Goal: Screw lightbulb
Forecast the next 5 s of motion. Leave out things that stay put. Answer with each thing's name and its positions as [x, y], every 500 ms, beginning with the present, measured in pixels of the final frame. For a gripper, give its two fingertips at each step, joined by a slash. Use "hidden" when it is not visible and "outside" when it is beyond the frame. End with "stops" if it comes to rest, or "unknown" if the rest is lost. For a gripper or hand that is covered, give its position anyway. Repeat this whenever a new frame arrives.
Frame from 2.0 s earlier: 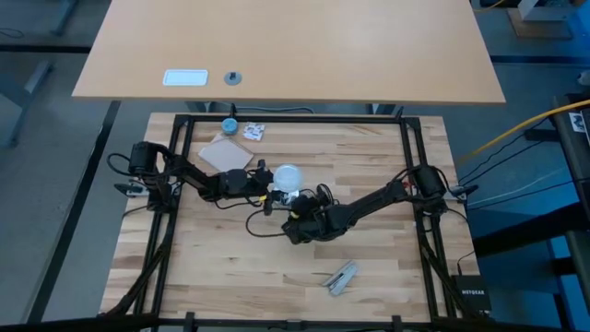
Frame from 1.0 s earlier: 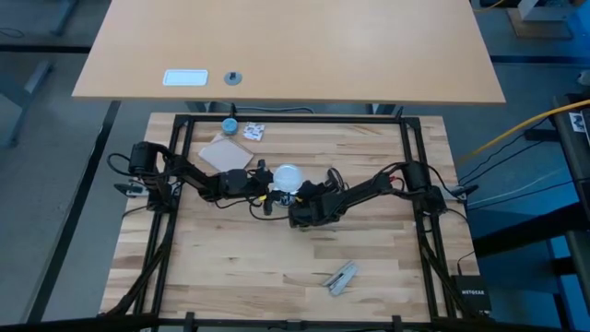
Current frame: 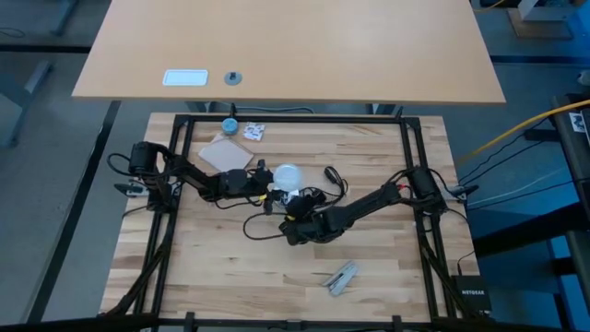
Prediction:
black power cord: [333, 184] [333, 184] [332, 182] [332, 179] [315, 169] [307, 164] [304, 163] stops
robot's right gripper: [286, 205]/[295, 196] [287, 206]/[295, 195] [289, 204]/[296, 194] [295, 200]/[302, 190] [299, 195]/[307, 186] [299, 199]/[308, 190] [285, 212]/[294, 202] [286, 207]/[295, 199] [291, 205]/[301, 198] [299, 206]/[309, 199] [316, 200]/[327, 193]

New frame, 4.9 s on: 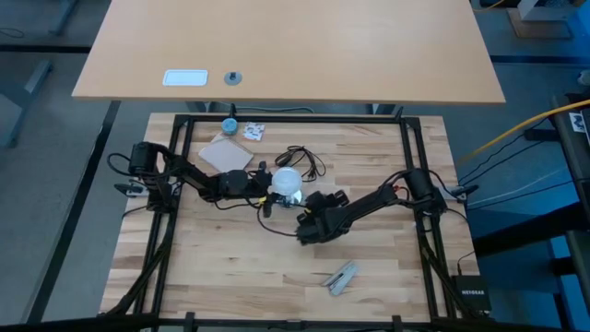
black power cord: [302, 161] [302, 161] [302, 161] [302, 161] [302, 161] [302, 161] [302, 161] [289, 165] [273, 170] [263, 173] [260, 176]
robot's right gripper: [312, 201]/[323, 195] [333, 187]/[344, 179] [349, 168]/[362, 158] [314, 195]/[323, 191] [289, 208]/[297, 200] [286, 211]/[292, 199] [289, 210]/[295, 198] [294, 206]/[301, 196] [296, 198]/[304, 188] [298, 191]/[307, 183] [294, 202]/[303, 192]

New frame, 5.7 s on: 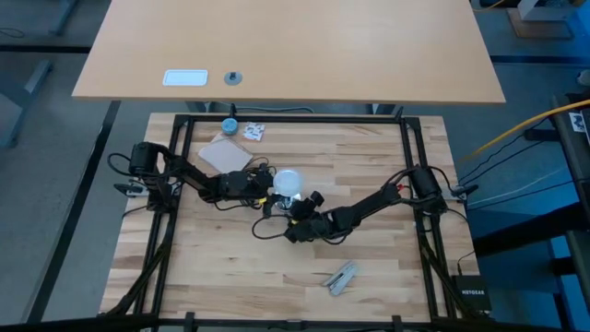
black power cord: [256, 180] [256, 180] [255, 181] [255, 181] [255, 181] [255, 181] [255, 181] [254, 184] [250, 195] [250, 203] [254, 204]
robot's right gripper: [284, 213]/[292, 203] [289, 206]/[297, 196] [291, 206]/[299, 197] [301, 202]/[311, 195] [302, 204]/[310, 194] [290, 214]/[296, 202] [289, 211]/[295, 200] [294, 203]/[302, 193] [298, 196]/[307, 187] [294, 208]/[303, 198] [296, 212]/[304, 201]

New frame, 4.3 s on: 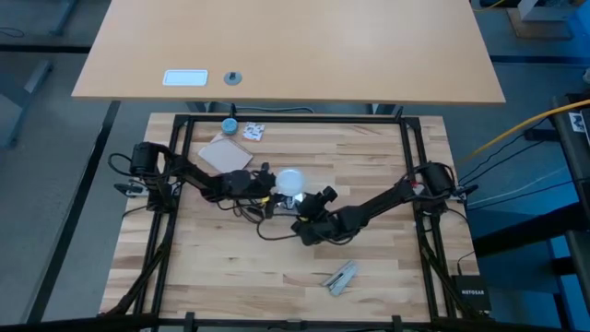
black power cord: [249, 203] [253, 204] [255, 204] [262, 209] [271, 216] [277, 226] stops
robot's right gripper: [296, 202]/[305, 192] [295, 212]/[303, 201] [298, 209]/[305, 199] [303, 204]/[311, 194] [310, 197]/[319, 189] [306, 199]/[316, 190] [294, 212]/[304, 204] [302, 212]/[312, 205] [311, 204]/[321, 197] [307, 211]/[317, 203] [294, 217]/[304, 208]

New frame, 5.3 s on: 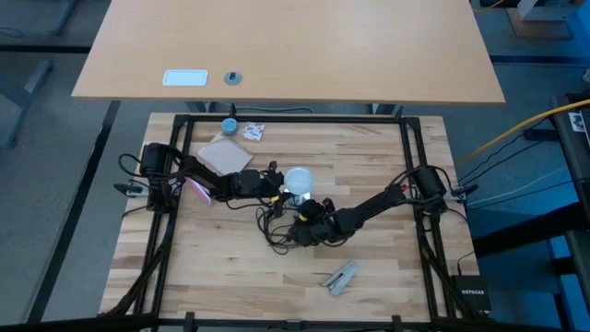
black power cord: [280, 231] [287, 231] [301, 225] [308, 218] [315, 213] [321, 207] [324, 196] [325, 182] [325, 176] stops
robot's right gripper: [294, 215]/[304, 208] [304, 210]/[315, 203] [315, 195]/[326, 189] [316, 184]/[327, 178] [310, 193]/[320, 185] [297, 209]/[306, 200] [305, 199]/[315, 192] [311, 187]/[322, 181] [308, 194]/[319, 186] [298, 211]/[308, 203] [301, 202]/[312, 195]

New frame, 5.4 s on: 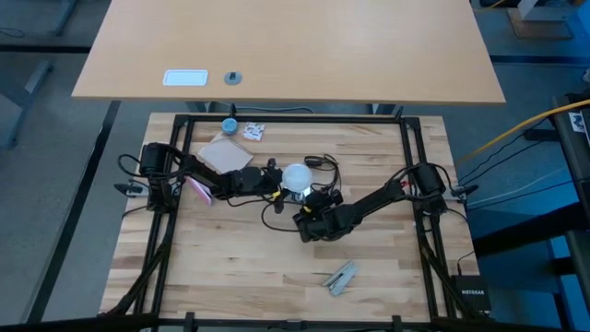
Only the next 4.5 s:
robot's right gripper: [305, 196]/[315, 190] [313, 187]/[325, 183] [311, 193]/[323, 186] [301, 210]/[311, 201] [297, 212]/[307, 204] [306, 204]/[317, 198] [307, 202]/[318, 196] [292, 210]/[302, 202] stops

